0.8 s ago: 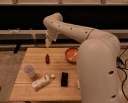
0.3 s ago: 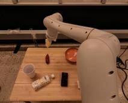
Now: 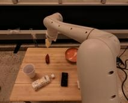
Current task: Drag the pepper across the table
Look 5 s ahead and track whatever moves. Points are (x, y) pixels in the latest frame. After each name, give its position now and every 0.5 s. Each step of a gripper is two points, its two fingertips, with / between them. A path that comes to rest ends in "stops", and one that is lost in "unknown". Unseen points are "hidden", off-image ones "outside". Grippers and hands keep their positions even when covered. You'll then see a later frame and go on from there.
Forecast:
robot's right gripper: (47, 48)/(54, 41) (47, 48)/(54, 41) (47, 48)/(54, 41) (47, 48)/(54, 41) (46, 49)/(53, 42) (43, 55)/(51, 49) (43, 58)/(51, 52) (42, 61)/(50, 56) (42, 64)/(50, 59) stops

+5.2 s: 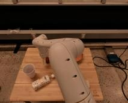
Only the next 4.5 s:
dark red pepper: (47, 59) (47, 59) (47, 59) (47, 59) (47, 60) (51, 61) (54, 63) (58, 64) (61, 66) (60, 69)
robot's right gripper: (43, 65)/(51, 60) (43, 65)/(51, 60) (43, 65)/(52, 60) (44, 64)/(50, 61) (47, 63)/(47, 63) (50, 64)/(51, 64) (55, 68)/(56, 68) (61, 72)/(63, 71) (58, 70)/(67, 65) (54, 69)/(63, 60)

